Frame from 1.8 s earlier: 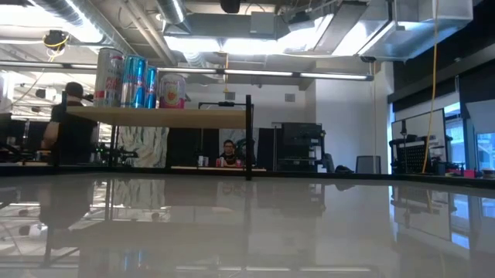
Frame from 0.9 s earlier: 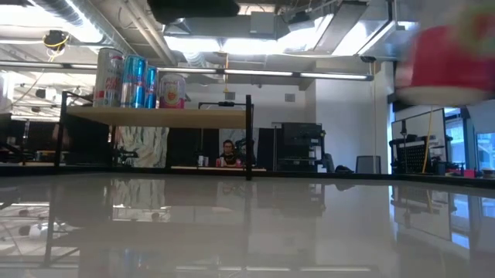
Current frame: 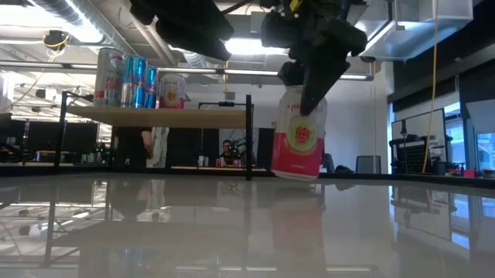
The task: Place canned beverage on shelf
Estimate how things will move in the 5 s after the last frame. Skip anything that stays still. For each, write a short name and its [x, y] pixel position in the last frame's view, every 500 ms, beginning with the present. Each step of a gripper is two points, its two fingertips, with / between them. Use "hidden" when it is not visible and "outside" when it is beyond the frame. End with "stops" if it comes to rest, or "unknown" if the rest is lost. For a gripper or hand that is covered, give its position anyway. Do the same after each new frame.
pink and white Spindrift can: [300, 133] [296, 142] [302, 143] [303, 143] [303, 143] [303, 143] [303, 143] [303, 143] [303, 143] [290, 123] [274, 98]
robot's left gripper: [231, 57]/[233, 37] [235, 60]/[240, 42] [237, 64]/[244, 49] [243, 65]/[246, 68] [251, 79]/[256, 70] [268, 68]/[288, 41] [287, 75]/[311, 45] [294, 102]/[321, 89] [296, 112]/[322, 100] [297, 131]/[323, 123] [299, 124]/[314, 119]
robot's right gripper: [303, 114]/[289, 119] [300, 113]/[280, 120] [333, 46]/[317, 61] [351, 64]/[340, 77] [342, 69]/[333, 79] [352, 84]/[341, 91] [372, 102]/[359, 107] [377, 110]/[363, 114] stops

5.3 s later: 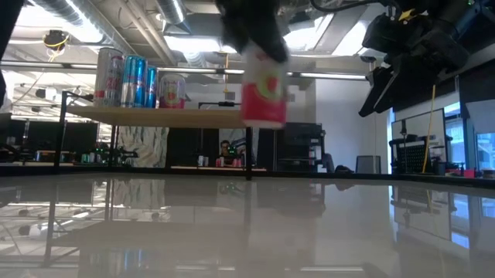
pink and white Spindrift can: [265, 83] [196, 38] [174, 47] [174, 64] [173, 79] [166, 83] [166, 84] stops
robot's left gripper: [273, 72]/[285, 63] [206, 30]/[212, 25] [182, 40]/[188, 37] [185, 51]/[192, 46] [181, 67]/[187, 63] [173, 78]/[177, 75] [172, 78]/[175, 78] [174, 78]/[177, 77] [174, 78]/[179, 77] [172, 78]/[176, 79] [189, 51]/[199, 41]
robot's right gripper: [375, 112]/[361, 116] [373, 110]/[360, 115] [371, 112]/[357, 116] [369, 111]/[356, 115] [368, 109]/[355, 114] [361, 102]/[348, 107] stops

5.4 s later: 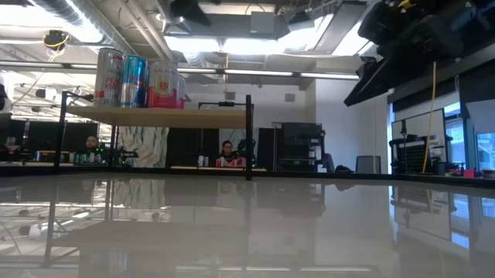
robot's left gripper: [212, 28]/[219, 8] outside outside outside outside outside outside outside outside outside [217, 15]/outside
robot's right gripper: [361, 96]/[346, 105] [361, 85]/[344, 96] [405, 23]/[362, 47] outside/[366, 10] outside/[378, 26] outside/[371, 28] outside/[371, 28] outside/[370, 29] outside/[371, 30] [433, 43]/[387, 65] [387, 71]/[363, 69]

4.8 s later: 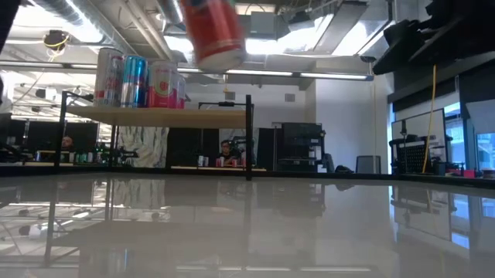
red Fanta can: [210, 18] [237, 23] [219, 50] [209, 76] [203, 86] [200, 91] [203, 92] [207, 94] stops
robot's left gripper: [194, 8]/outside [229, 19]/[235, 8] [215, 40]/[219, 38] [205, 68]/[209, 65] [200, 77]/[205, 75] [196, 85]/[200, 83] [198, 85]/[202, 83] [193, 83]/[197, 86] [194, 78]/[197, 83] [211, 66]/[218, 68] [211, 58]/[215, 65]
robot's right gripper: [411, 65]/[377, 72] [358, 85]/[344, 79] [353, 105]/[343, 101] [340, 106]/[336, 102] [339, 110]/[335, 106] [339, 110]/[336, 107] [339, 110]/[336, 107] [339, 110]/[335, 106] [338, 109]/[335, 106] [336, 103]/[332, 101] [377, 76]/[360, 80]

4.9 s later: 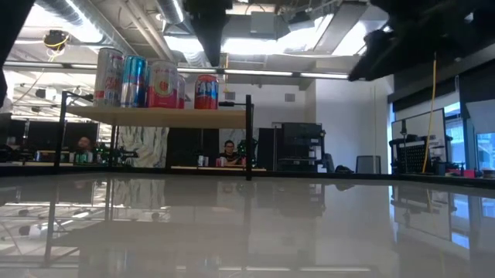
robot's left gripper: [212, 60]/[215, 66] [224, 61]/[231, 59] [221, 70]/[225, 50] [210, 46]/outside [210, 40]/outside [210, 41]/outside [211, 41]/outside stops
robot's right gripper: [361, 78]/[346, 79] [460, 56]/[438, 71] outside outside outside outside outside outside outside outside outside

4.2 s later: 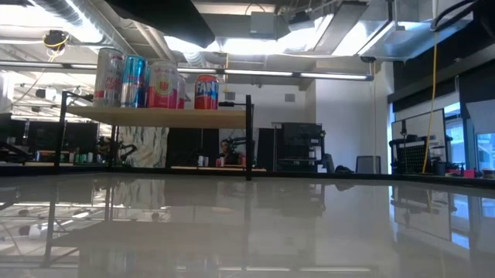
red Fanta can: hidden hidden hidden hidden [458, 86] [367, 98] [305, 116] [300, 143] [295, 144] stops
robot's left gripper: [212, 40]/outside [212, 41]/outside [213, 41]/outside [223, 41]/outside [207, 141]/[184, 147] [192, 155]/[127, 175] [187, 156]/[166, 159] [207, 154]/[198, 158] [222, 146]/[218, 151] [249, 129]/[257, 123] [289, 56]/[301, 43]
robot's right gripper: outside outside outside outside [493, 41]/[458, 77] [366, 73]/[352, 91] [317, 99]/[305, 103] [314, 125]/[298, 125] [322, 89]/[306, 97] [374, 45]/[349, 61] [378, 48]/[358, 61]

